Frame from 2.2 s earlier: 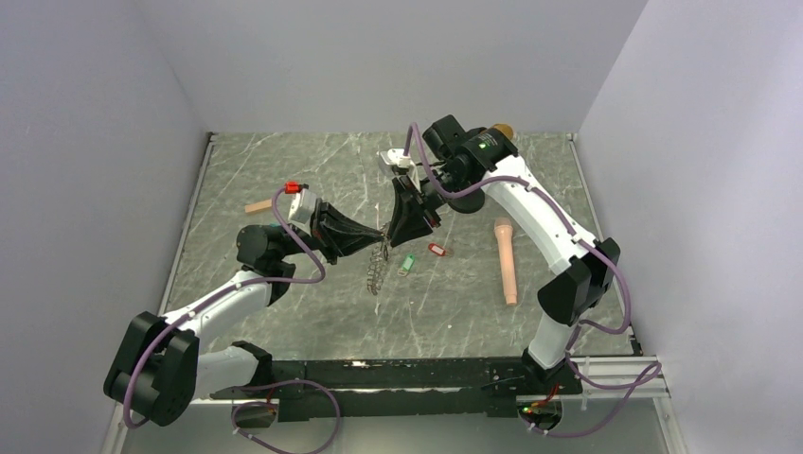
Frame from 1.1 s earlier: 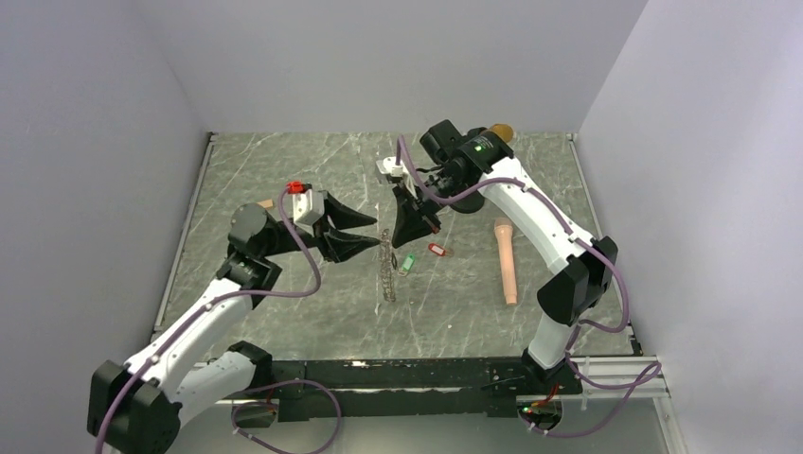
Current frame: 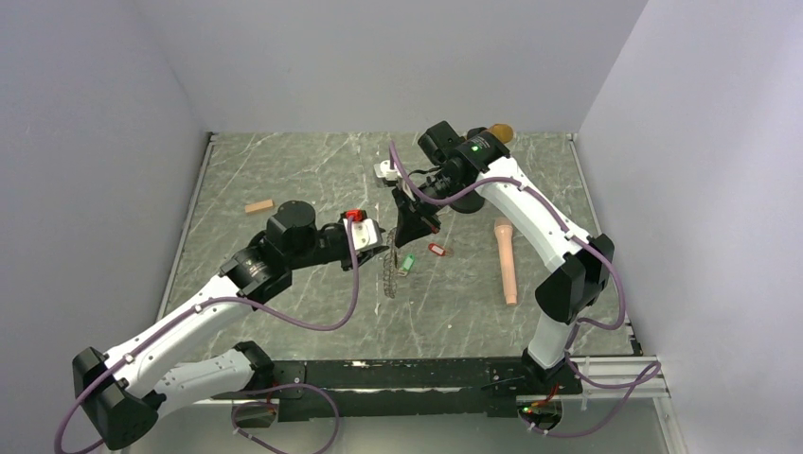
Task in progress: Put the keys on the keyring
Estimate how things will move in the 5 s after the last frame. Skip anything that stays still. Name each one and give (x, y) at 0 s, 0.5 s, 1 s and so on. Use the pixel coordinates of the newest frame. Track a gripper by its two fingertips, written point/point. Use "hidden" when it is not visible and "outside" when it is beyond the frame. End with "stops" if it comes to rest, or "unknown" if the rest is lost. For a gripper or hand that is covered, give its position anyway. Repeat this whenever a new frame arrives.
robot's left gripper: (385, 232)/(389, 246) (391, 237)/(393, 244) (392, 241)/(392, 241) (390, 242)/(390, 242) (390, 238)/(390, 238) (385, 233)/(385, 233) (385, 233)/(385, 233) (378, 231)/(382, 238) (373, 219)/(379, 238) (390, 239)/(391, 254) (386, 235)/(387, 244)

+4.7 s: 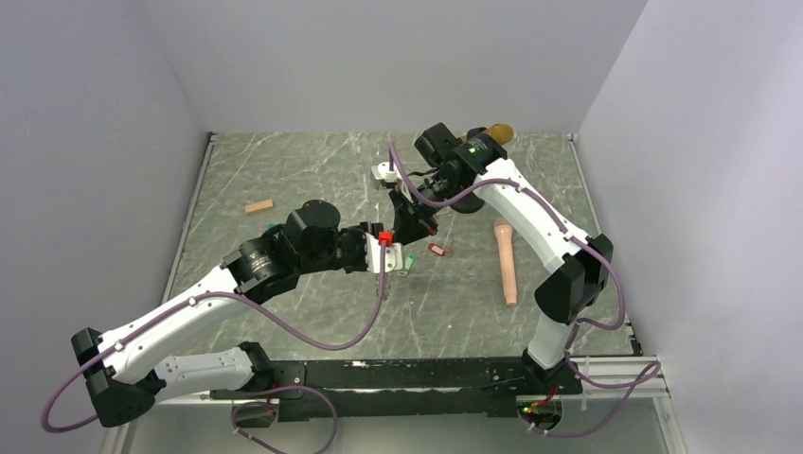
robot's left gripper: (389, 236)/(390, 249) (387, 236)/(388, 243) (388, 238)/(389, 243) (390, 240)/(390, 240) (389, 242)/(389, 242) (389, 239)/(389, 239) (386, 234)/(386, 234) (381, 229)/(381, 229) (380, 228)/(380, 228) (385, 235)/(385, 235) (385, 233)/(385, 233)
robot's right gripper: (391, 248)/(391, 248) (391, 248)/(391, 248) (391, 248)/(391, 248) (392, 249)/(392, 249) (392, 250)/(392, 250) (393, 249)/(392, 248) (392, 249)/(391, 247) (392, 250)/(391, 246) (396, 246)/(393, 240) (400, 238)/(398, 231) (397, 238)/(395, 232)

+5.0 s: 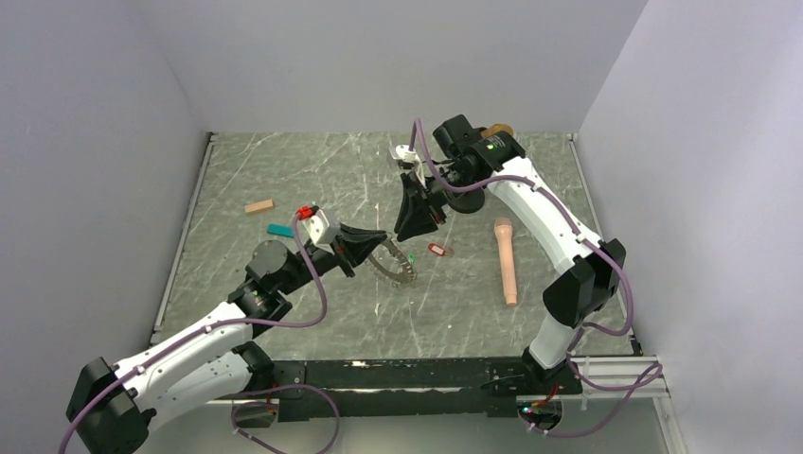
robot's right gripper: (397, 238)/(395, 232) (392, 239)/(392, 239) (391, 241)/(391, 241) (386, 250)/(386, 250) (388, 254)/(386, 250) (391, 251)/(388, 246) (391, 252)/(389, 248) (390, 250)/(389, 249) (390, 251)/(389, 247) (388, 246)/(387, 244) (386, 242)/(386, 242)

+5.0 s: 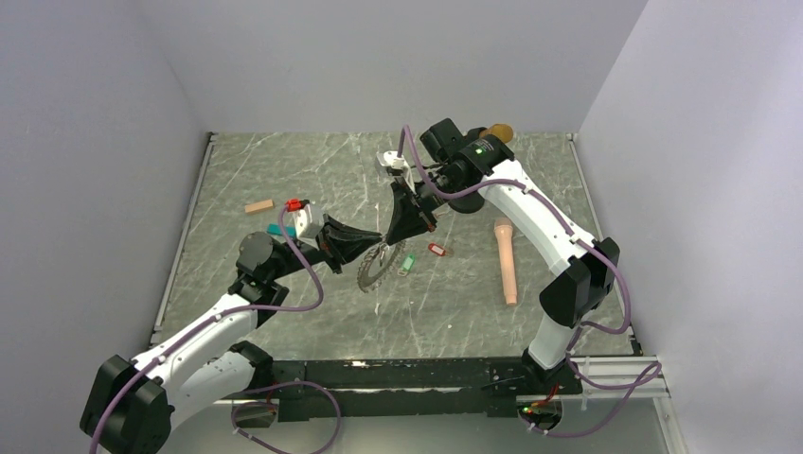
robot's left gripper: (380, 236)/(380, 236) (380, 232)/(382, 239) (373, 231)/(375, 241) (377, 238)/(377, 250) (382, 240)/(383, 251) (380, 240)/(380, 248) (382, 244)/(382, 244) (382, 245)/(382, 245) (378, 252)/(378, 252) (372, 253)/(372, 253) (370, 248)/(370, 248)

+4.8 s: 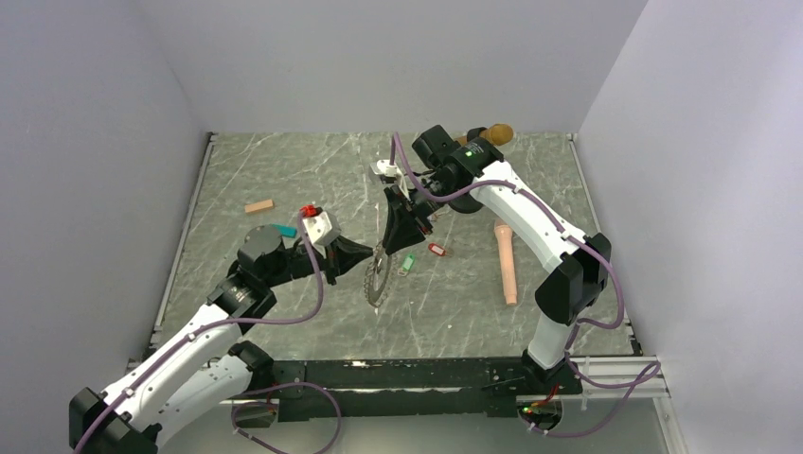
large metal keyring disc: (376, 275) (375, 268) (375, 264) (375, 264) (371, 267) (373, 270) (377, 274) (387, 284) (381, 298) stops
key with black tag: (378, 265) (379, 257) (379, 254) (378, 253) (377, 255) (379, 259) (382, 262) (383, 271) (366, 329) stops
robot's left gripper: (372, 250)/(372, 250) (370, 246)/(370, 246) (370, 242)/(370, 242) (369, 243)/(369, 243) (366, 241)/(366, 241) (358, 231)/(358, 231) (363, 242)/(363, 243) (372, 259)/(374, 266) (367, 267)/(370, 273) (315, 248)/(338, 254) (256, 227)/(294, 234)
robot's right gripper: (385, 252)/(383, 247) (384, 252)/(382, 245) (382, 248)/(382, 247) (381, 249)/(381, 249) (378, 249)/(378, 249) (375, 255)/(375, 255) (376, 256)/(376, 256) (376, 257)/(376, 257) (377, 259)/(377, 259) (399, 314)/(392, 303) (369, 319)/(364, 312)

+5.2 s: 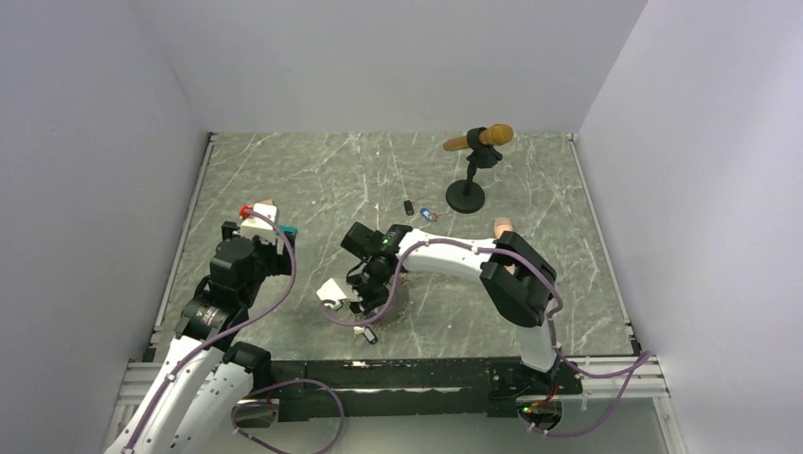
key with black tag: (365, 334) (365, 334) (365, 334) (365, 324) (368, 295) (369, 275) (370, 274) (375, 282) (381, 291) stops
robot's left gripper: (251, 237)/(288, 244) (246, 235)/(283, 240) (247, 235)/(284, 240) (255, 235)/(290, 241) (316, 241)/(335, 257) (351, 258)/(360, 281) (366, 260)/(371, 275) (360, 254)/(367, 269) (359, 262)/(365, 277) (372, 284)/(373, 292) (376, 284)/(379, 296)
robot's right gripper: (364, 315)/(360, 309) (362, 321)/(358, 316) (364, 320)/(363, 319) (363, 313)/(363, 313) (371, 289)/(371, 289) (377, 265)/(377, 265) (379, 265)/(379, 265) (379, 268)/(379, 268) (383, 278)/(383, 278) stops

